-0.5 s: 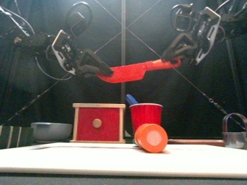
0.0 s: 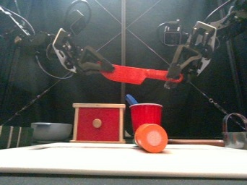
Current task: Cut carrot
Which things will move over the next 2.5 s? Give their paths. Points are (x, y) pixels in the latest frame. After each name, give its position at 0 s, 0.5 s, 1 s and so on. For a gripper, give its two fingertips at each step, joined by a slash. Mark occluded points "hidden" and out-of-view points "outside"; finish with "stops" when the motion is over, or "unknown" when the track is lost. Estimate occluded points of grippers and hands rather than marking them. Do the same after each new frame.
red toy knife: (139, 74) (139, 74) (139, 74) (144, 79) (158, 87) (164, 105)
left gripper: (114, 69)/(112, 71) (114, 69)/(112, 71) (114, 69)/(113, 71) (116, 77)/(115, 79) (125, 88)/(123, 90) (128, 105)/(125, 106)
right gripper: (169, 78)/(167, 87) (167, 73)/(164, 83) (167, 76)/(165, 82) (173, 79)/(172, 82) (199, 84)/(197, 87) (210, 104)/(207, 107)

